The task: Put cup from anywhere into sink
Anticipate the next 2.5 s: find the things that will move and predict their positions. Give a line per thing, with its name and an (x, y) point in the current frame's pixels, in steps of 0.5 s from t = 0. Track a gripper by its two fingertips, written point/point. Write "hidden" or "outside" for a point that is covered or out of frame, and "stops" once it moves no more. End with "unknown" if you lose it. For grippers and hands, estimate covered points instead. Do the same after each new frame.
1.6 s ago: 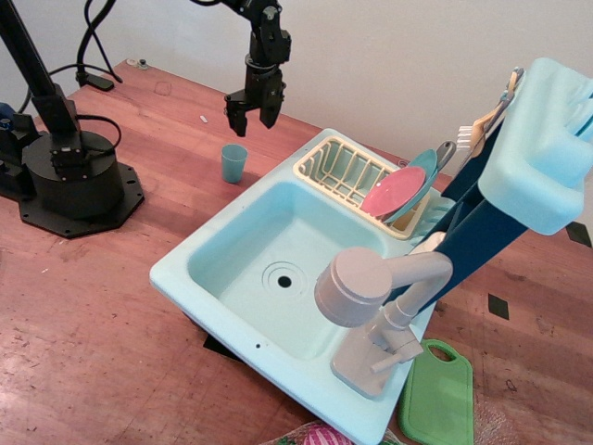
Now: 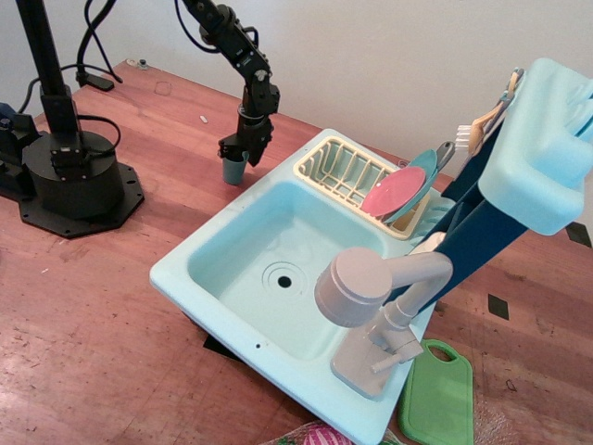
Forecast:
teal plastic cup: (234, 165) (247, 140) (260, 116) (255, 162) (250, 208) (246, 245)
black robot gripper: (239, 161)/(254, 166) (252, 136)/(265, 141) (265, 111)/(276, 116) (259, 159)/(274, 162) (252, 206)/(271, 207) (247, 244)/(270, 244)

